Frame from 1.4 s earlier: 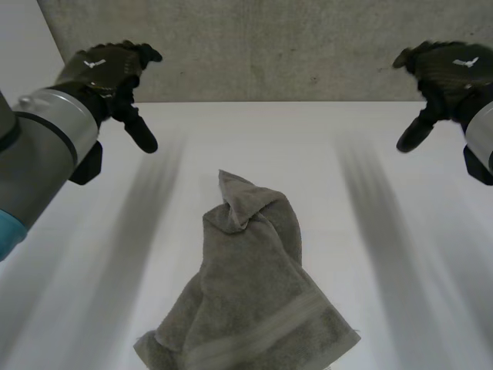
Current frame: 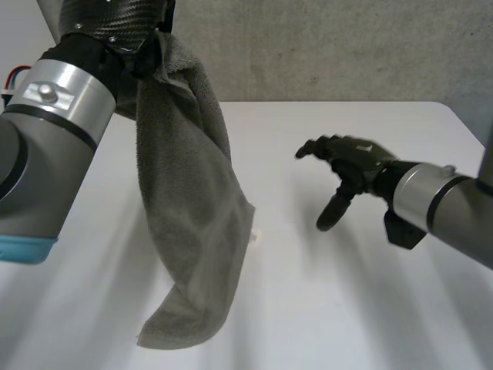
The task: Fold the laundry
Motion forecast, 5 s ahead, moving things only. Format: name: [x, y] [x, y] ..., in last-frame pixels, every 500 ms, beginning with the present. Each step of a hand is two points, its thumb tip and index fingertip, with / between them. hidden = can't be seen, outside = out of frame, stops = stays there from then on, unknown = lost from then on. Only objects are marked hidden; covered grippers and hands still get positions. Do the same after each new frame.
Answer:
gray towel: [186, 188] [182, 188] [198, 168] [241, 134] [247, 180] [253, 226] [244, 238] [244, 238] [226, 230] [208, 222] [203, 221]
left robot hand: [156, 50]/[169, 31] [126, 55]/[141, 44] [110, 60]/[124, 47] [140, 142]/[152, 114] [144, 183]/[159, 124] [149, 224]/[166, 135] [260, 257]/[296, 196] [273, 257]/[294, 230] [177, 219]/[190, 199] [81, 181]/[86, 169] [82, 206]/[91, 161]
right robot hand: [321, 227]/[297, 156] [263, 210]/[248, 156] [276, 148]/[265, 128] [318, 128]/[302, 107] [334, 197]/[313, 163] [350, 267]/[323, 218] [395, 256]/[371, 189] [395, 257]/[371, 190] [393, 260]/[368, 193] [392, 264]/[366, 197] [371, 280]/[339, 212]

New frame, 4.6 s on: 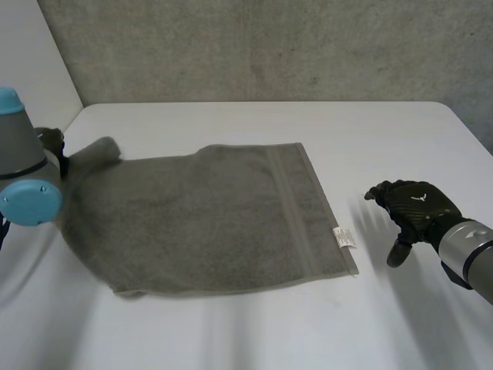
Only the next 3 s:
gray towel: [204, 220] [202, 222] [201, 222] [200, 217] [199, 209] [199, 204] [199, 198]
left robot hand: [62, 173]/[65, 163] [87, 214]/[97, 160] [103, 284]/[128, 221] [121, 289]/[147, 248] [141, 246]/[155, 226] [142, 234]/[154, 217] [143, 223]/[153, 207]
right robot hand: [391, 264]/[366, 198] [365, 284]/[333, 216] [355, 293]/[320, 224] [348, 288]/[312, 218] [333, 277]/[300, 211] [308, 260]/[286, 215] [284, 243]/[271, 219]

